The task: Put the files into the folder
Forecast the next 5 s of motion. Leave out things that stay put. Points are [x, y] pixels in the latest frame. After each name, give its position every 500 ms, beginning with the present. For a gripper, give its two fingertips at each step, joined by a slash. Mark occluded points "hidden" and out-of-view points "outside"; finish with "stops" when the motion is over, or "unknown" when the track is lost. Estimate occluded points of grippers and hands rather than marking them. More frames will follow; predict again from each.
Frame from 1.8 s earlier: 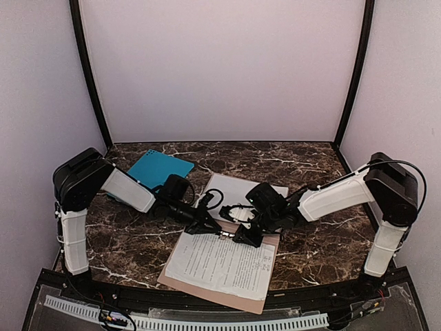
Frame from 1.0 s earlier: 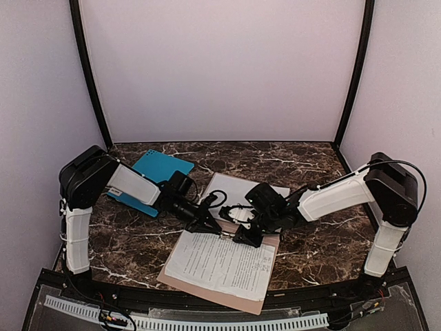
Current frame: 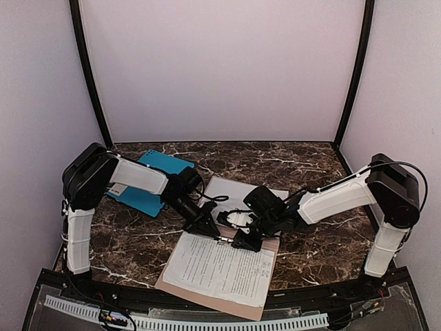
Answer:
printed white paper sheets: [220, 268] [221, 268] [222, 268] [218, 267] [214, 266] [212, 265] stops

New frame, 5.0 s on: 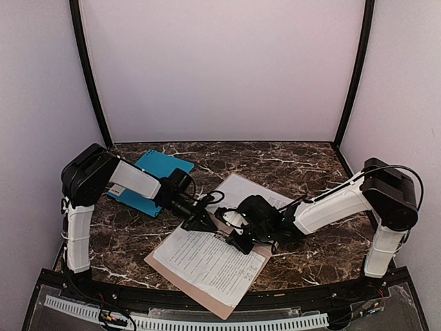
printed white paper sheets: [210, 263] [209, 263] [208, 264] [207, 264] [205, 265] [203, 266] [201, 266] [203, 267] stops
robot's right gripper: [227, 242]/[230, 237] [226, 243]/[229, 237] [225, 243]/[229, 238] [225, 243]/[228, 238] [223, 244]/[227, 239] [221, 245]/[224, 240] [219, 247]/[223, 241] [215, 249]/[222, 239] [217, 248]/[224, 239] [222, 248]/[230, 238] [222, 248]/[229, 239]

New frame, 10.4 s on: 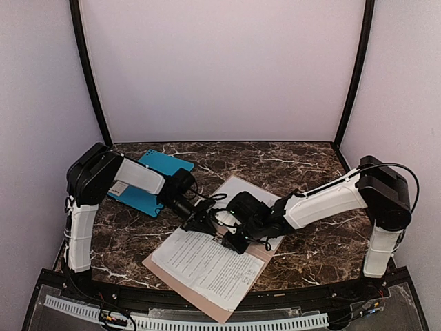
robot's left gripper: [211, 239]/[211, 238] [207, 239]/[208, 238] [205, 234]/[206, 234] [204, 235]/[205, 234] [206, 236]/[207, 235] [206, 236]/[207, 235] [205, 233]/[206, 233] [207, 230]/[208, 230] stops

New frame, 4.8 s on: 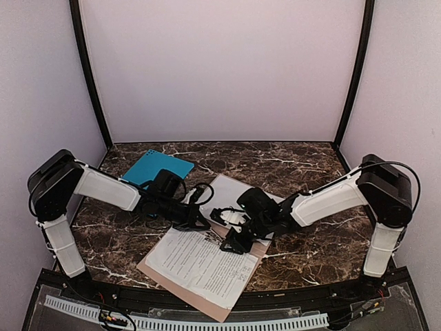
robot's left gripper: [207, 227]/[208, 227] [207, 227]/[207, 227] [206, 229]/[206, 228] [202, 236]/[203, 236] [203, 237]/[203, 237] [202, 239]/[202, 239] [202, 240]/[203, 239] [202, 240]/[203, 240] [202, 241]/[203, 241] [202, 244]/[203, 244] [199, 248]/[200, 248]
robot's right gripper: [221, 248]/[227, 238] [215, 244]/[220, 235] [216, 244]/[220, 237] [217, 244]/[221, 239] [216, 244]/[220, 238] [217, 244]/[220, 238] [216, 244]/[220, 238] [217, 244]/[220, 239] [217, 244]/[220, 239] [218, 246]/[221, 241] [216, 250]/[218, 245]

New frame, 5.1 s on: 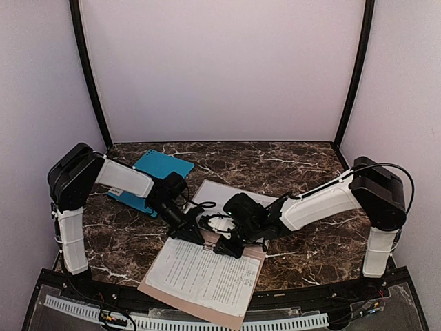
robot's left gripper: [199, 248]/[200, 247] [198, 251]/[199, 250] [198, 253]/[199, 252] [197, 251]/[199, 251] [197, 251]/[198, 251] [197, 252]/[198, 251] [197, 252]/[198, 252] [197, 251]/[198, 251] [198, 247]/[199, 247] [197, 240]/[198, 240] [197, 239]/[198, 239]

